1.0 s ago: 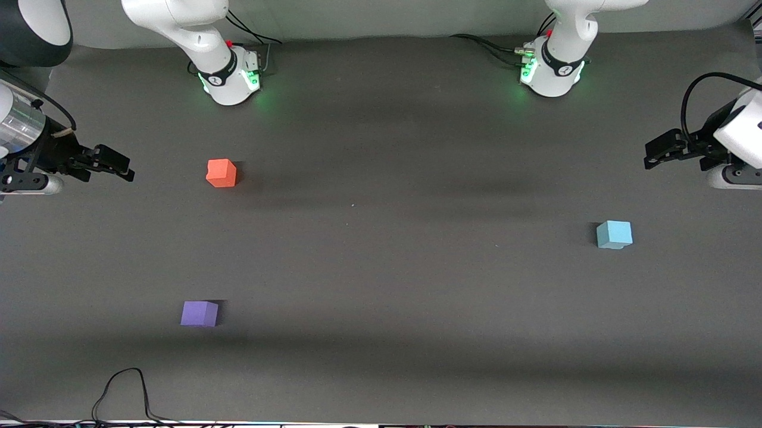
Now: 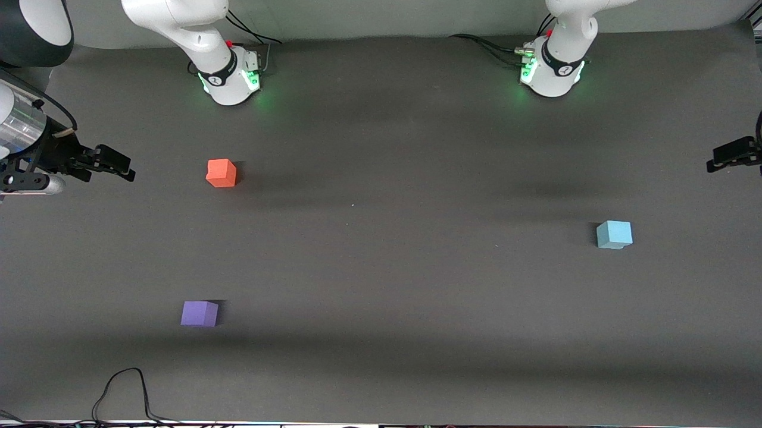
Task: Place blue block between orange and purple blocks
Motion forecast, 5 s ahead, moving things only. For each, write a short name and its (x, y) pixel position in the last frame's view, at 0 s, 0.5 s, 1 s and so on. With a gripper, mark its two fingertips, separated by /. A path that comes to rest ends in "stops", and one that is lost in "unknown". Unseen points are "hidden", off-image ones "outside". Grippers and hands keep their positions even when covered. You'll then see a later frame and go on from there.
light blue block: (614, 234) (614, 234) (614, 234) (614, 234) (614, 234) (614, 236) (609, 237) hidden (383, 212) (378, 215) (375, 216)
robot's left gripper: (711, 168)/(761, 171) (664, 191)/(707, 196) (613, 213)/(649, 218) (597, 226)/(630, 231) (597, 232)/(629, 237) (603, 235)/(623, 238) (615, 239)/(637, 242) (514, 233)/(537, 230) (387, 221)/(407, 217) (365, 219)/(383, 217) (363, 225)/(394, 221)
robot's right gripper: (92, 178)/(132, 177) (94, 178)/(134, 177) (99, 183)/(138, 183) (100, 184)/(140, 184) (101, 185)/(140, 184) (101, 185)/(139, 185) (100, 185)/(140, 185) (107, 187)/(137, 186) (100, 186)/(139, 185) (106, 193)/(145, 192) (175, 203)/(215, 197)

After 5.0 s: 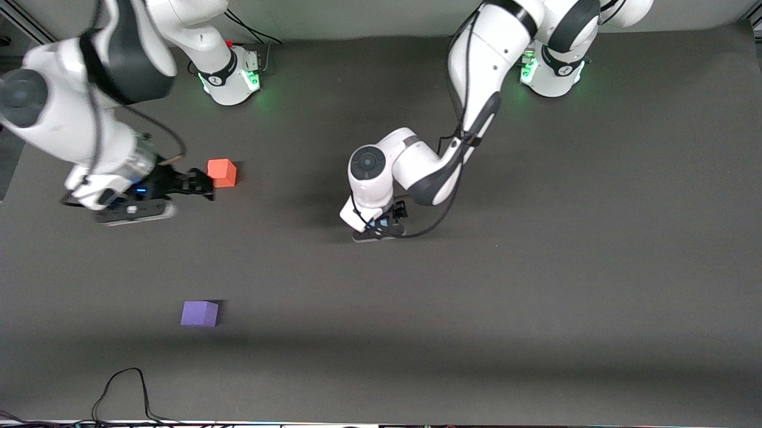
light blue block: (375, 216) (375, 216) hidden hidden hidden (297, 237) (232, 237) (216, 236) stops
robot's left gripper: (362, 224)/(393, 220) (433, 259)/(469, 252) (570, 270)/(609, 267) (640, 223)/(687, 220) (651, 191)/(702, 188) (655, 186)/(707, 184) (653, 183)/(706, 183) (651, 181)/(704, 182) stops
robot's right gripper: (169, 202)/(208, 197) (256, 215)/(294, 208) (352, 223)/(385, 216) (360, 226)/(390, 221) (363, 219)/(382, 216) (285, 237)/(305, 235) (212, 239)/(230, 237) (206, 236)/(225, 234) (185, 233)/(214, 230) (138, 204)/(173, 201) (109, 162)/(149, 158)

